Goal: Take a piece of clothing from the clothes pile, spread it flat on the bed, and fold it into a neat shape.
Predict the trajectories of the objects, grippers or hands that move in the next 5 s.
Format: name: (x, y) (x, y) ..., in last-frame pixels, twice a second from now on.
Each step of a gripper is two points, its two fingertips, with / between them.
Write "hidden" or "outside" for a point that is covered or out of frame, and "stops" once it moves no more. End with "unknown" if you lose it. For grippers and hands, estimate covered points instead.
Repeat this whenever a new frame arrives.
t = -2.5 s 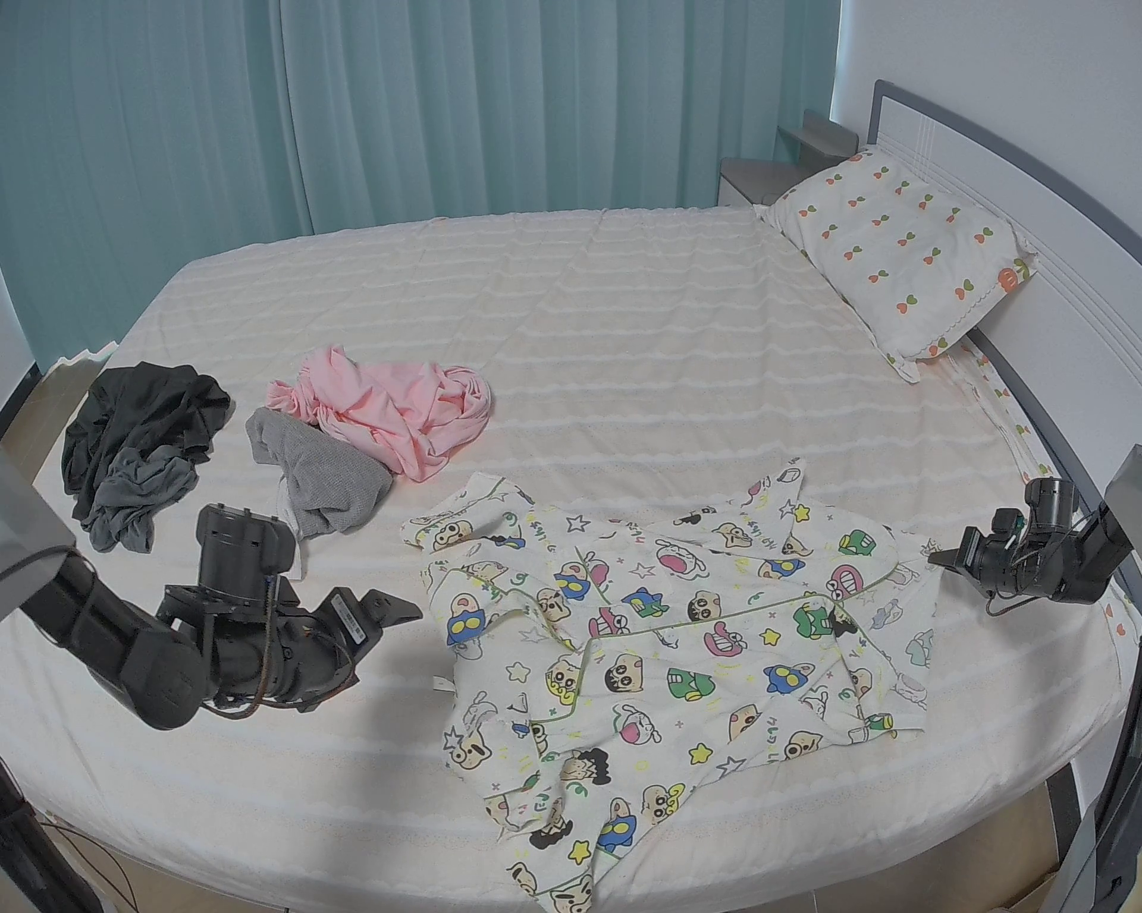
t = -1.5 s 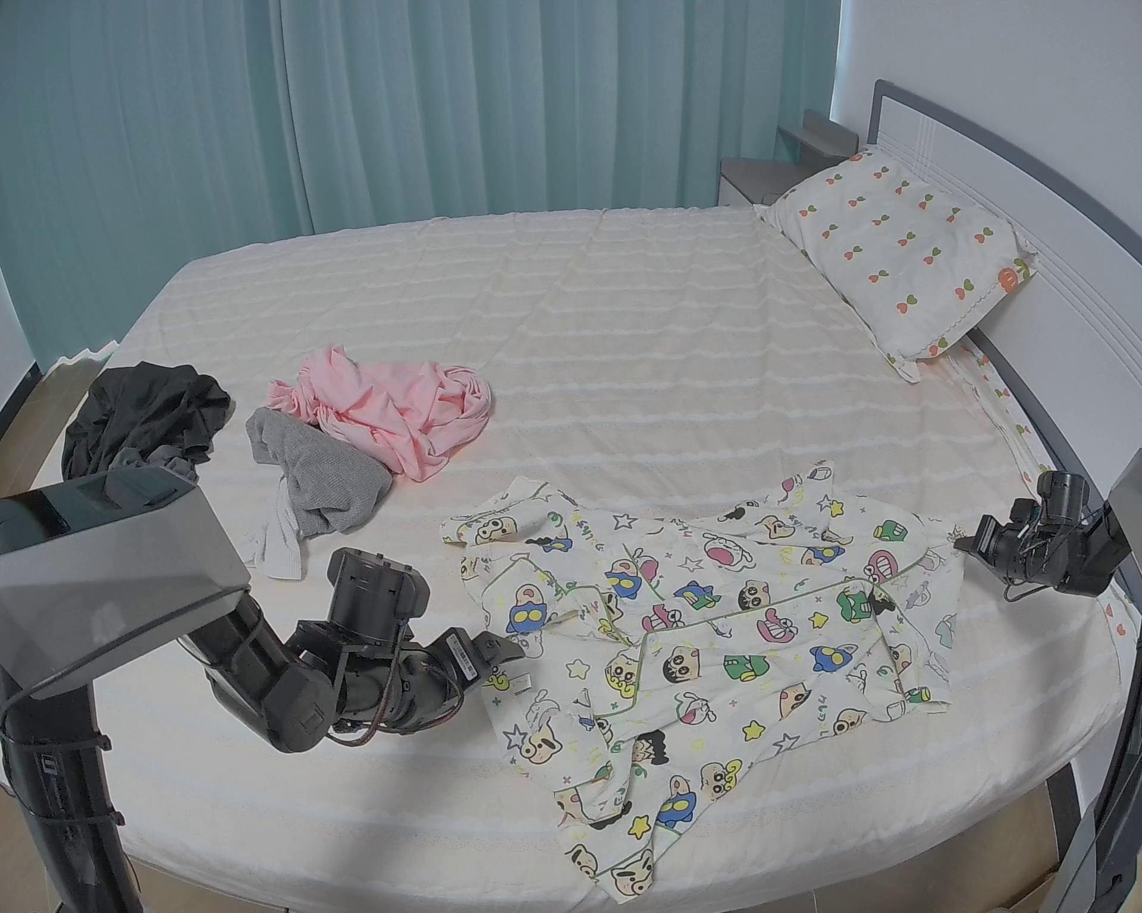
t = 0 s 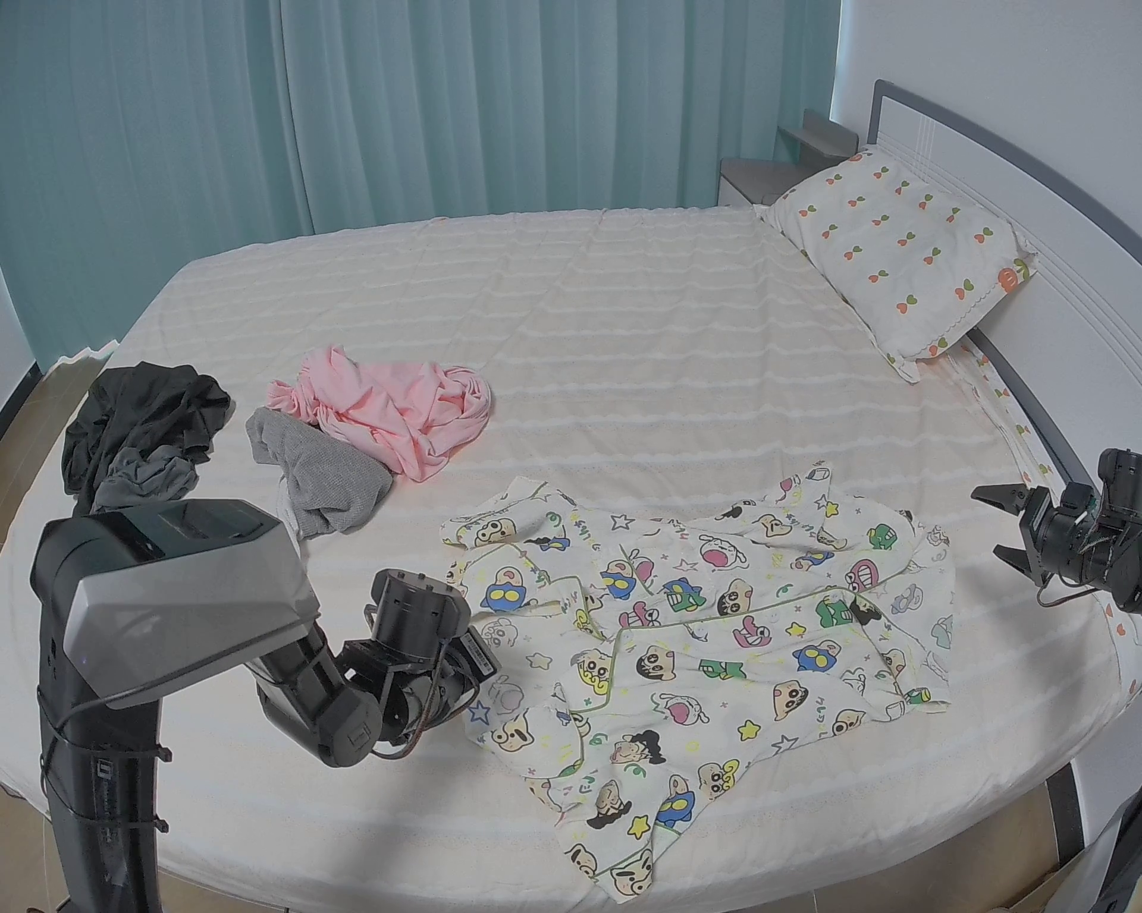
white cartoon-print shirt: (685, 642) (660, 639) (630, 633) (617, 631) (617, 621) (616, 603) (616, 585) stops
robot's left gripper: (461, 655)/(464, 653) (409, 627)/(412, 625) (384, 575)/(387, 573) (344, 598)/(402, 551) (352, 681)/(419, 628) (425, 790)/(503, 736) (512, 782)/(589, 726) (518, 785)/(595, 734) (536, 767)/(549, 760) (486, 759)/(490, 757) (424, 771)/(428, 769)
robot's right gripper: (976, 495)/(997, 550) (973, 502)/(994, 556) (972, 507)/(993, 560) (966, 534)/(992, 580) (943, 614)/(978, 637) (926, 642)/(963, 656) (917, 650)/(954, 661) (915, 650)/(953, 658) (908, 657)/(945, 668) (883, 651)/(928, 670) (813, 639)/(858, 671)

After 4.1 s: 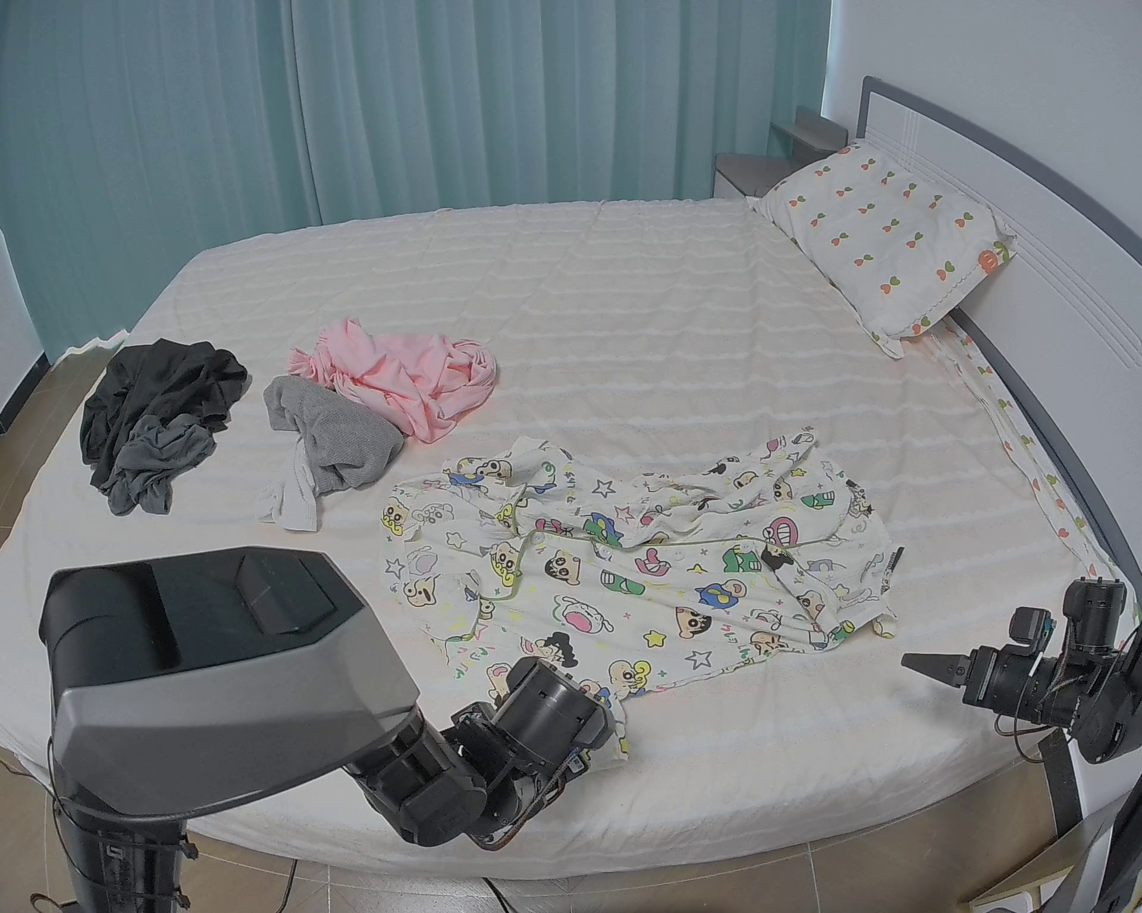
robot's left gripper: (536, 765)/(540, 763) (466, 759)/(470, 757) (429, 774)/(433, 771) (440, 783)/(443, 781) (446, 791)/(450, 789) stops
robot's right gripper: (905, 658)/(941, 671) (870, 640)/(918, 658) (810, 634)/(854, 668) (765, 622)/(821, 636) (775, 590)/(819, 604) (764, 595)/(804, 610) (789, 603)/(791, 604) (848, 568)/(850, 569) (860, 558)/(862, 559) (823, 584)/(852, 592) (833, 598)/(867, 609)

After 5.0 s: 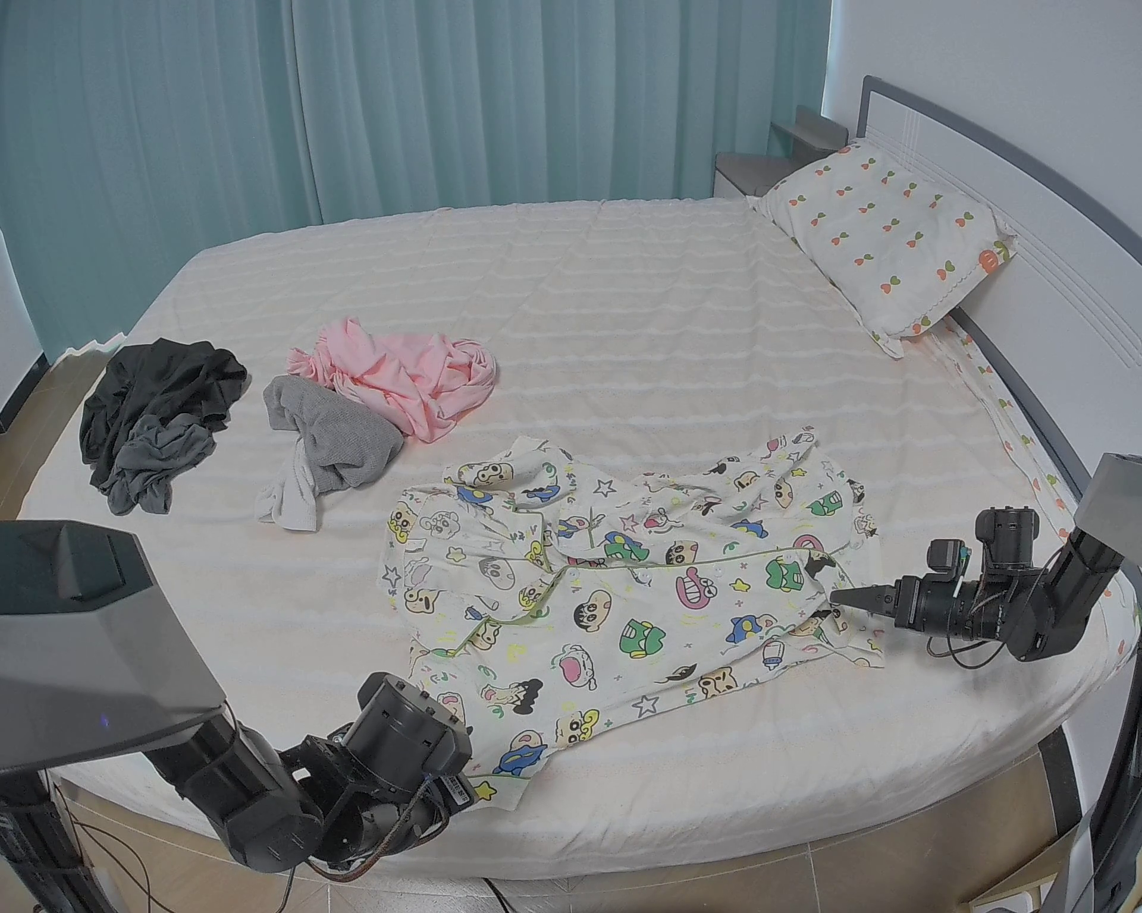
robot's left gripper: (440, 795)/(444, 793) (440, 795)/(443, 793) (438, 796)/(442, 794) (428, 790)/(432, 788) (395, 749)/(398, 747) (376, 736)/(379, 733) (373, 740)/(376, 737) (371, 740)/(374, 737) (373, 743)/(376, 740) (372, 747)/(375, 744) (369, 753)/(372, 750)
robot's right gripper: (833, 598)/(867, 609) (844, 607)/(847, 608) (867, 575)/(868, 576) (890, 558)/(891, 559) (888, 558)/(889, 559) (892, 560)/(894, 560) (903, 554)/(904, 555) (898, 548)/(919, 566) (873, 568)/(899, 588) (813, 530)/(846, 549) (825, 506)/(861, 530)

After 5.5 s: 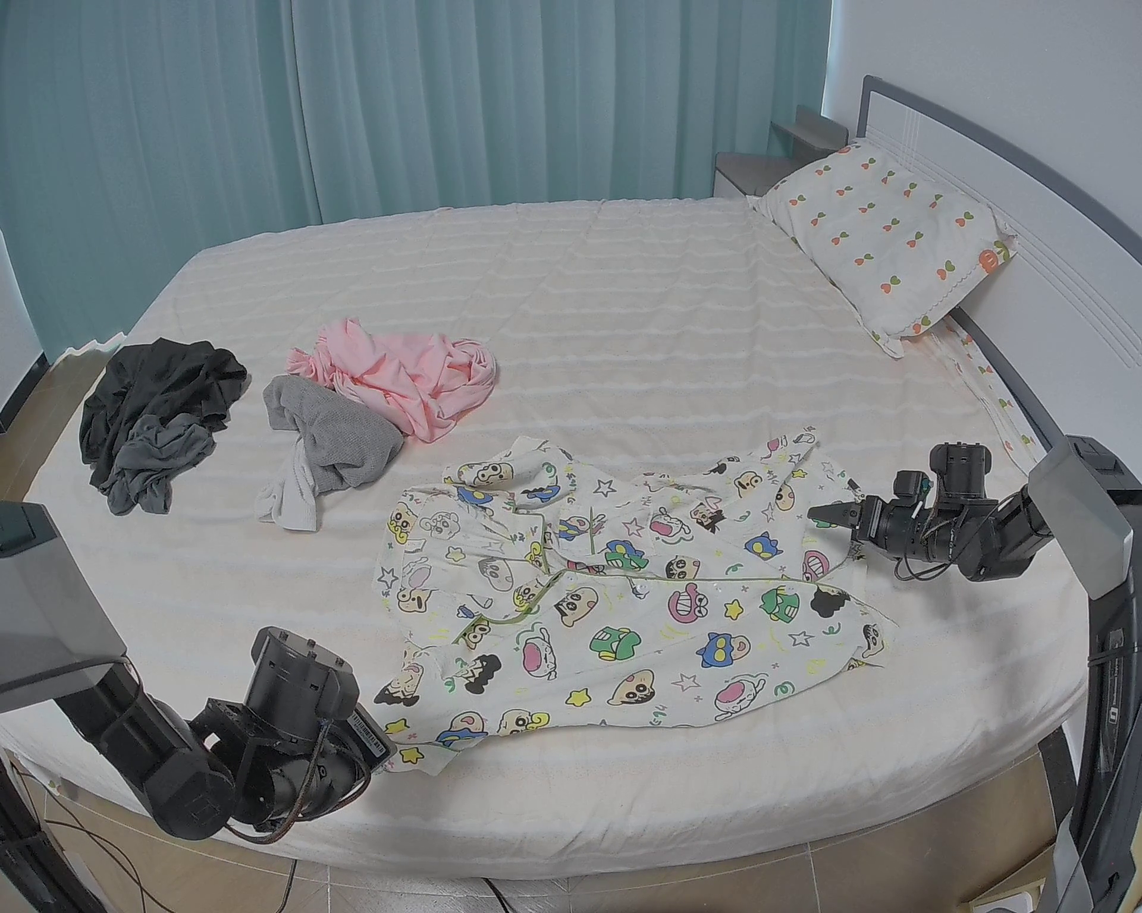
robot's right gripper: (815, 515)/(845, 533) (844, 491)/(845, 492) (850, 440)/(852, 441) (843, 414)/(845, 416) (841, 423)/(853, 434) (854, 460)/(890, 495) (884, 584)/(920, 625) (868, 659)/(906, 693) (829, 636)/(868, 671) (826, 642)/(837, 651) (842, 629)/(844, 630)

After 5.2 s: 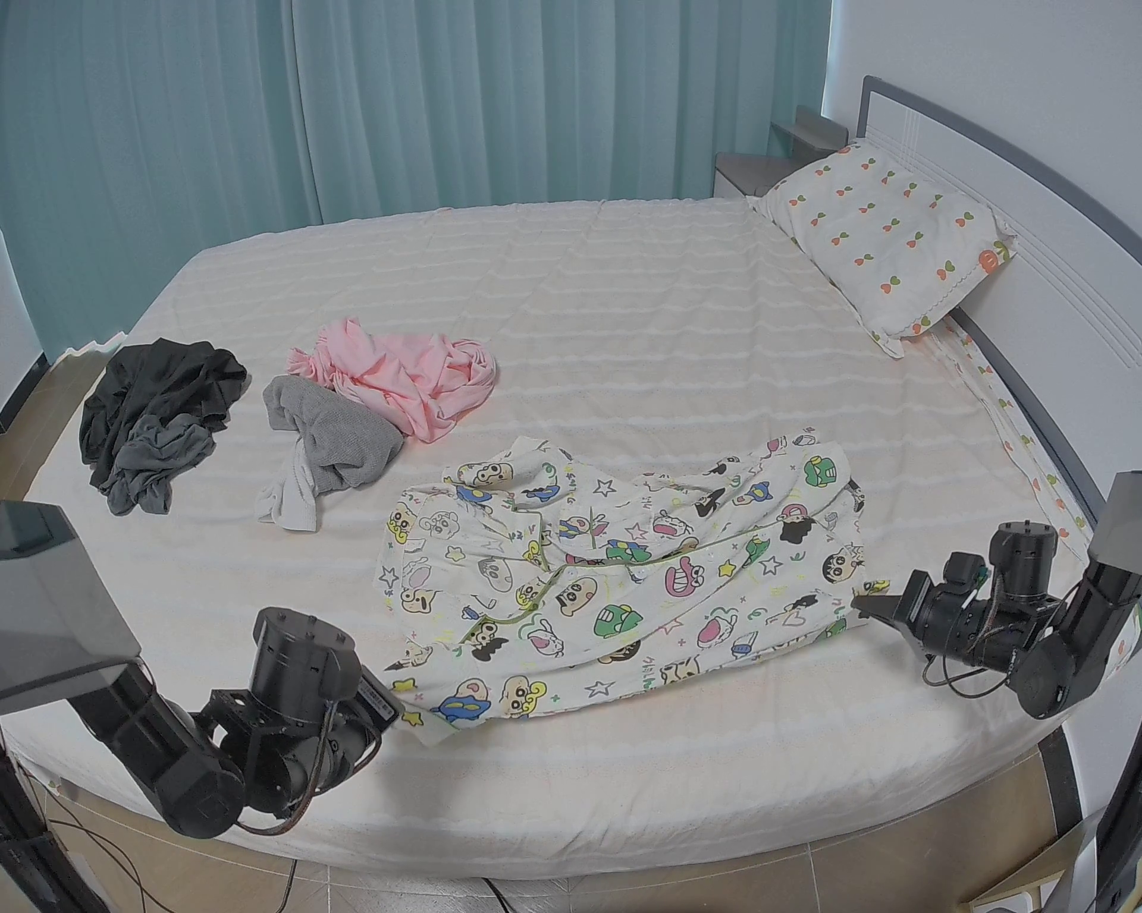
white cartoon-print shirt: (616, 578) (621, 535) (595, 495) (577, 480) (582, 489) (582, 489) (580, 488) (575, 485) (561, 473) (564, 467) (595, 499)
robot's left gripper: (378, 696)/(381, 693) (386, 519)/(389, 516) (360, 334)/(362, 330) (358, 324)/(361, 320) (365, 344)/(368, 339) (360, 347)/(362, 343) (355, 345)/(358, 341) (353, 356)/(356, 351) (352, 342)/(355, 338) (352, 362)/(355, 357) (353, 447)/(356, 443)
robot's right gripper: (859, 592)/(861, 594) (894, 482)/(895, 484) (916, 319)/(916, 322) (879, 452)/(880, 455) (785, 591)/(810, 653) (741, 588)/(774, 645) (741, 579)/(779, 630) (750, 594)/(756, 601) (814, 501)/(815, 504) (878, 412)/(878, 415) (921, 430)/(922, 434)

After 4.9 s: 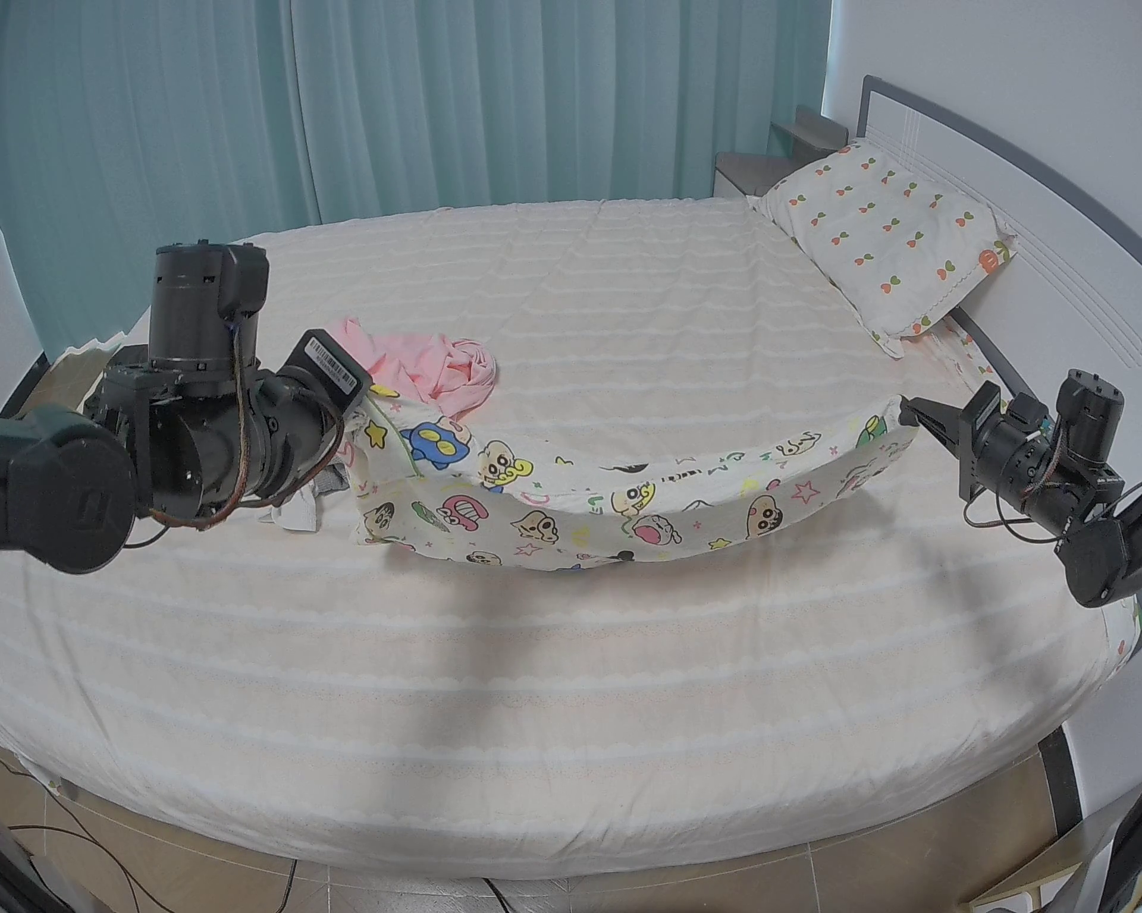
white cartoon-print shirt: (592, 489) (605, 539) (617, 589) (623, 624) (620, 636) (617, 642) (617, 642) (617, 642) (617, 653) (617, 665) (617, 674)
robot's left gripper: (352, 418)/(356, 414) (353, 581)/(356, 578) (350, 719)/(354, 716) (348, 795)/(352, 793) (363, 841)/(366, 840) (330, 852)/(416, 815) (310, 821)/(394, 787) (269, 691)/(332, 632) (325, 571)/(379, 499) (352, 595)/(407, 527) (357, 586)/(412, 518)
robot's right gripper: (915, 412)/(916, 416) (925, 533)/(926, 537) (917, 651)/(918, 653) (902, 712)/(903, 714) (905, 724)/(906, 726) (906, 717)/(907, 718) (908, 719)/(915, 726) (911, 692)/(940, 722) (919, 673)/(944, 699) (924, 665)/(946, 690) (924, 665)/(946, 689)

